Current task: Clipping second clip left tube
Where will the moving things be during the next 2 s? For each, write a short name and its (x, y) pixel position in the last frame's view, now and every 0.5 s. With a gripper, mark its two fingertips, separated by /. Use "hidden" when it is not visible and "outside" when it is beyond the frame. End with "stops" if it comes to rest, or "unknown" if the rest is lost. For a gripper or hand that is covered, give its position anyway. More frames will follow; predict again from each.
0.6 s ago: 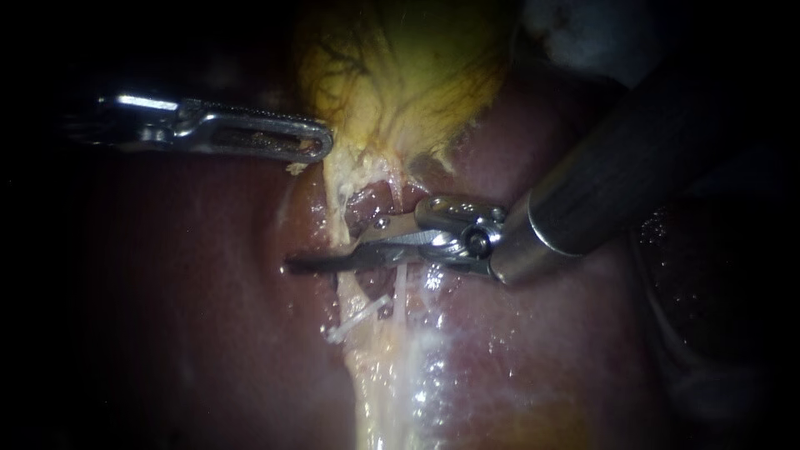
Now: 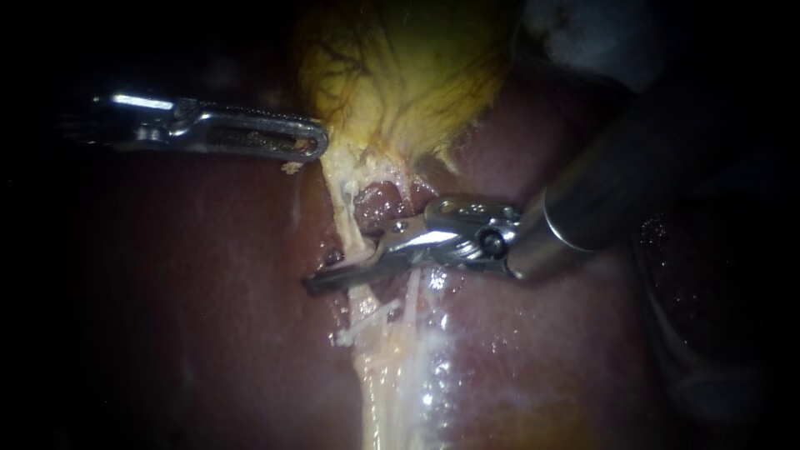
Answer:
white surgical clip: (351, 264) (372, 267) (368, 295) (346, 328) (339, 328)
white surgical clip: (369, 323) (375, 325) (374, 329) (368, 340) (362, 339)
right gripper: (305, 286)/(329, 261) (340, 300)/(342, 260) (339, 346)/(334, 288) (324, 373)/(306, 318) (310, 356)/(300, 326)

